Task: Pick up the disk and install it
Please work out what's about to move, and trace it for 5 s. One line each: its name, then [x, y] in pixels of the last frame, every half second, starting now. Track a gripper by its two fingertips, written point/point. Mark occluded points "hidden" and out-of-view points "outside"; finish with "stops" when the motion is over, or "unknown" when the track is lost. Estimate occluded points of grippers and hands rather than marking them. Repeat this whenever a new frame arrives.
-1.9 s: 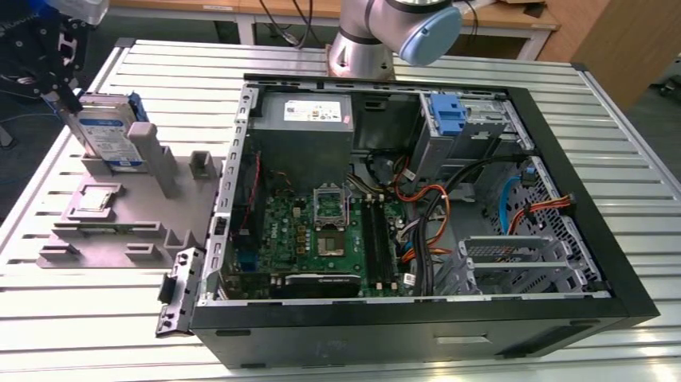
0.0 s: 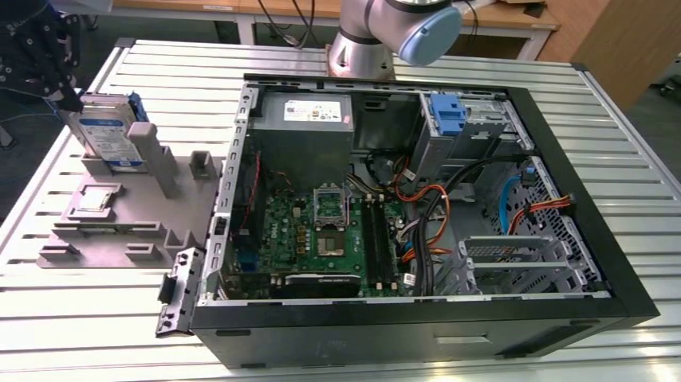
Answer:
gripper: [72, 110]/[72, 110] [68, 107]/[68, 107] [66, 106]/[65, 106] [65, 106]/[65, 106] [65, 106]/[65, 106] [60, 104]/[60, 104] [64, 99]/[64, 99] [65, 96]/[65, 97] [67, 94]/[62, 99] [71, 86]/[55, 102] [73, 84]/[55, 102]

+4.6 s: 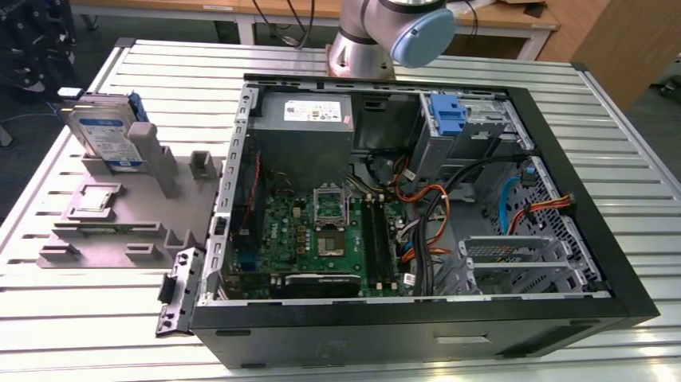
gripper: [72, 85]/[54, 102] [73, 84]/[55, 103] [73, 87]/[56, 106] [76, 91]/[60, 109] [79, 96]/[63, 115] [82, 101]/[67, 120] [84, 106]/[70, 125] stops

